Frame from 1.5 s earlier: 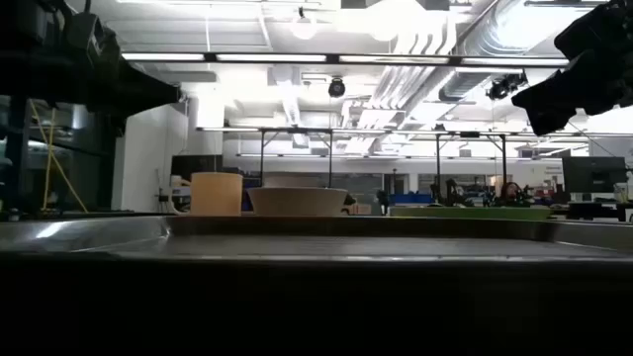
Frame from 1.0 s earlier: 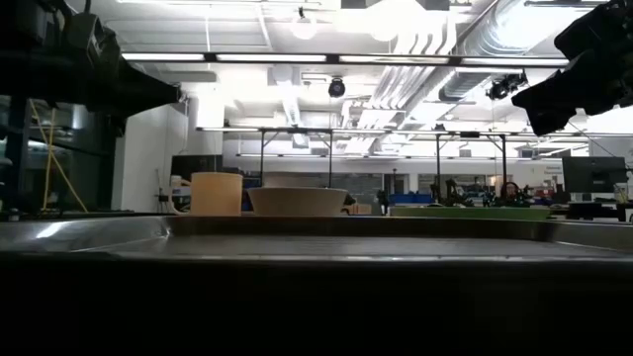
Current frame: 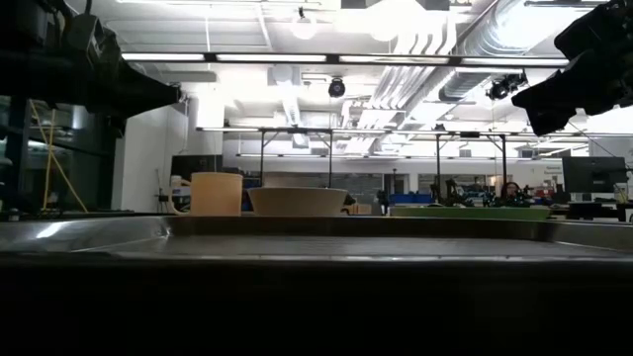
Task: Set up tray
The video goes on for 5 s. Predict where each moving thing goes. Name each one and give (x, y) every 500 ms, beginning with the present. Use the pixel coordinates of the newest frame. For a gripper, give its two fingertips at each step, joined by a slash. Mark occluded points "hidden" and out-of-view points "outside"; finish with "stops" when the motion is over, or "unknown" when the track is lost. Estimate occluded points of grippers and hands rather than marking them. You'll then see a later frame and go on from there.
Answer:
robot's left gripper: (177, 104)/(176, 98) (177, 105)/(177, 99) (178, 77)/(178, 72) (171, 35)/(173, 29) (169, 26)/(170, 19) (169, 26)/(170, 19) (169, 26)/(170, 19) (169, 26)/(170, 19) (170, 27)/(171, 19) (197, 37)/(200, 32) (205, 37)/(210, 34)
robot's right gripper: (518, 98)/(518, 98) (518, 97)/(518, 98) (518, 98)/(518, 98) (518, 98)/(518, 98) (497, 112)/(497, 112) (496, 113)/(496, 113) (494, 115)/(494, 115) (489, 74)/(489, 74) (491, 49)/(491, 49) (495, 40)/(495, 40) (495, 39)/(495, 39)

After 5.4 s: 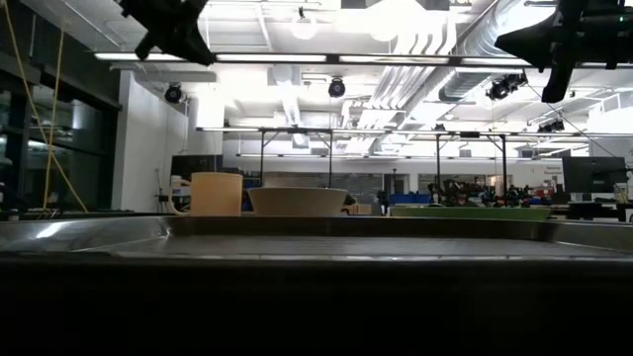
robot's left gripper: (210, 68)/(215, 65) (214, 100)/(219, 96) (207, 126)/(212, 122) (199, 141)/(204, 138) (201, 152)/(207, 150) (200, 157)/(206, 156) stops
robot's right gripper: (495, 41)/(495, 41) (496, 43)/(496, 43) (497, 49)/(497, 49) (496, 56)/(496, 56) (496, 57)/(496, 57) stops

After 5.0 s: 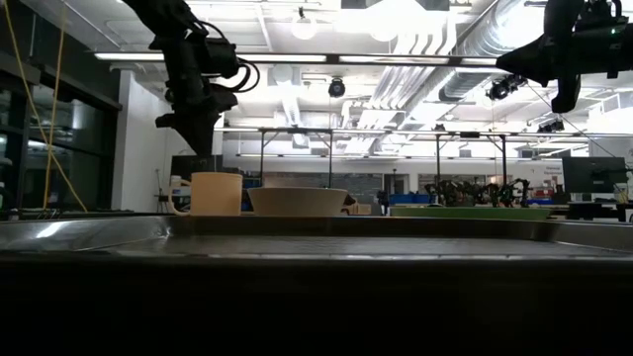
peach mug: (213, 196) (213, 196) (213, 196) (213, 196) (213, 196) (213, 195) (214, 195) (209, 194) (209, 167) (203, 147) (202, 127)
robot's left gripper: (202, 157)/(209, 156) (200, 158)/(215, 153) (194, 180)/(210, 177) (198, 181)/(213, 179) (198, 193)/(213, 191) (203, 192)/(208, 192) (202, 192)/(204, 192) (198, 187)/(199, 187) (200, 159)/(200, 159) (191, 137)/(192, 137) (194, 128)/(195, 127)

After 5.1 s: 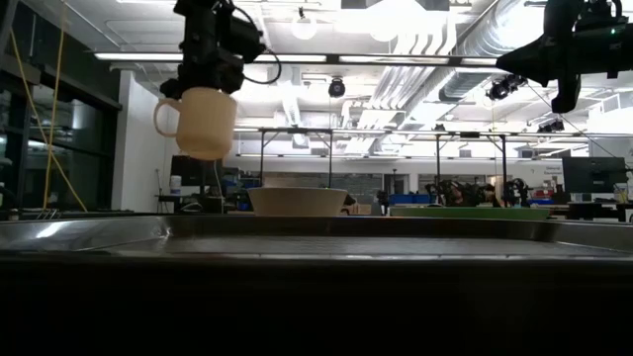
peach mug: (203, 124) (198, 104) (214, 99) (201, 99) (210, 97) (228, 93) (231, 90) (225, 99) (217, 125) (220, 135) (217, 150)
robot's left gripper: (196, 123)/(196, 123) (191, 108)/(191, 107) (205, 103)/(205, 103) (197, 101)/(197, 101) (206, 101)/(206, 101) (220, 101)/(220, 101) (212, 91)/(213, 90) (204, 98)/(205, 98) (208, 125)/(209, 125) (203, 134)/(204, 134) (200, 155)/(201, 154)
robot's right gripper: (496, 62)/(496, 62) (496, 61)/(496, 61) (497, 61)/(497, 61) (497, 60)/(497, 60) (497, 60)/(497, 60) (500, 66)/(500, 66) (504, 71)/(504, 71) stops

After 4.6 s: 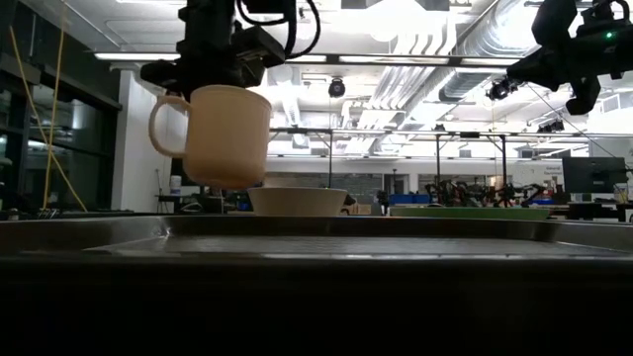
peach mug: (222, 136) (216, 153) (211, 169) (218, 173) (220, 181) (221, 183) (220, 184) (219, 184) (215, 184) (210, 186) (204, 187)
robot's left gripper: (204, 135)/(205, 135) (196, 157)/(197, 157) (195, 162)/(196, 162) (200, 163)/(201, 163) (202, 174)/(202, 173) (201, 174)/(203, 174) (201, 174)/(203, 174) (200, 174)/(201, 174) (195, 173)/(196, 173) (186, 172)/(190, 172) (185, 172)/(192, 172)
robot's right gripper: (506, 70)/(506, 70) (506, 70)/(506, 70) (506, 70)/(506, 70) (506, 70)/(506, 70) (500, 78)/(500, 78) (491, 86)/(491, 86) (490, 101)/(490, 102) (498, 125)/(498, 125) (500, 132)/(500, 132) stops

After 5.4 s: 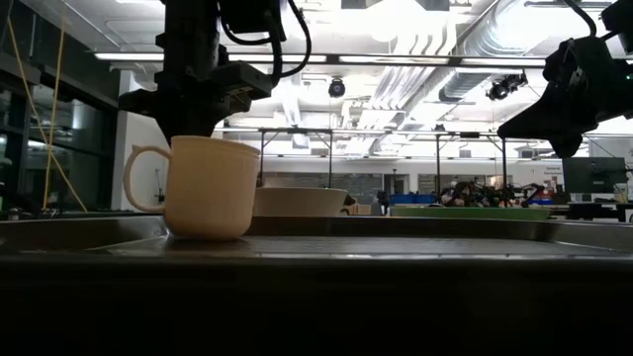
robot's left gripper: (185, 172)/(192, 172) (182, 172)/(189, 171) (182, 172)/(189, 171) (180, 172)/(188, 172) (181, 172)/(188, 172) (179, 172)/(186, 171) (181, 172)/(188, 172) (175, 173)/(193, 172) (171, 172)/(197, 171) (165, 170)/(192, 168) (163, 139)/(188, 139)

